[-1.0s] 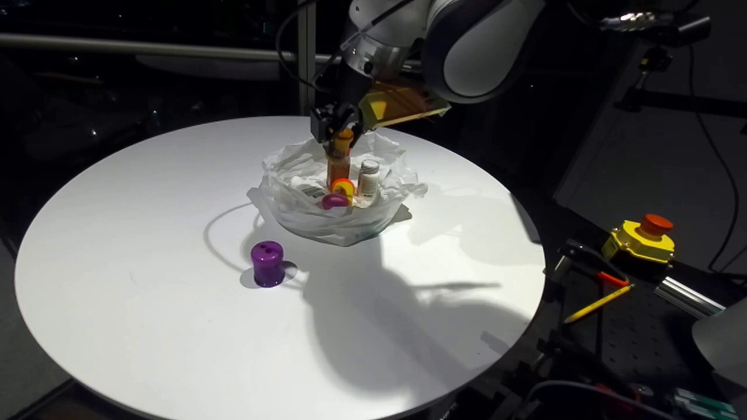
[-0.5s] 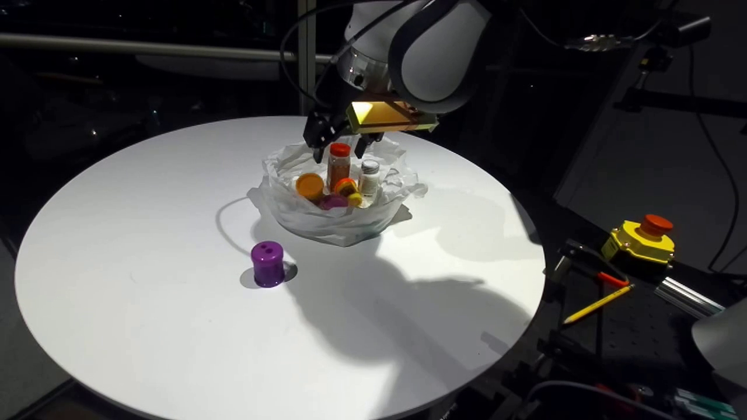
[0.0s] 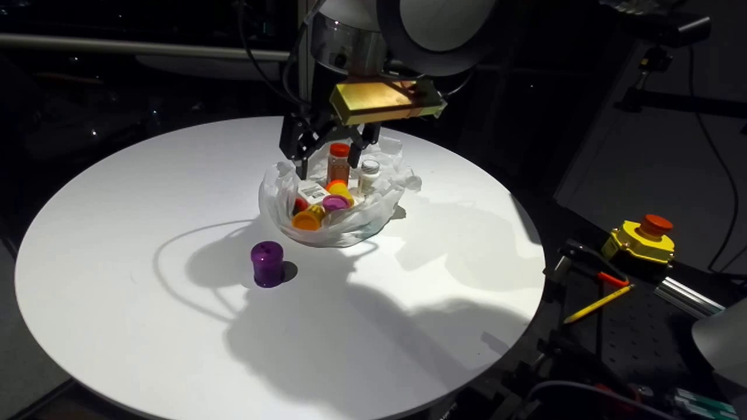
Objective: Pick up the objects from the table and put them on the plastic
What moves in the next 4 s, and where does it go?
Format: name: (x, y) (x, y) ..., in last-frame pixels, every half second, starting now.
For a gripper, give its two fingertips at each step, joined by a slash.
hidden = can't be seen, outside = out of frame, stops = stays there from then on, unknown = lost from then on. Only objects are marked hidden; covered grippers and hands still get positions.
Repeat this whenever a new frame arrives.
purple plastic cup: (267, 264) (267, 264) (267, 264) (267, 263) (270, 250) (288, 216) (313, 176) (321, 163) (319, 168)
gripper: (349, 164)/(303, 175) (318, 216)/(266, 241) (296, 255)/(244, 286) (287, 251)/(242, 278) (280, 246)/(256, 261) (273, 181)/(247, 190) (314, 151)/(292, 156) (340, 156)/(320, 161) (359, 138)/(319, 139)

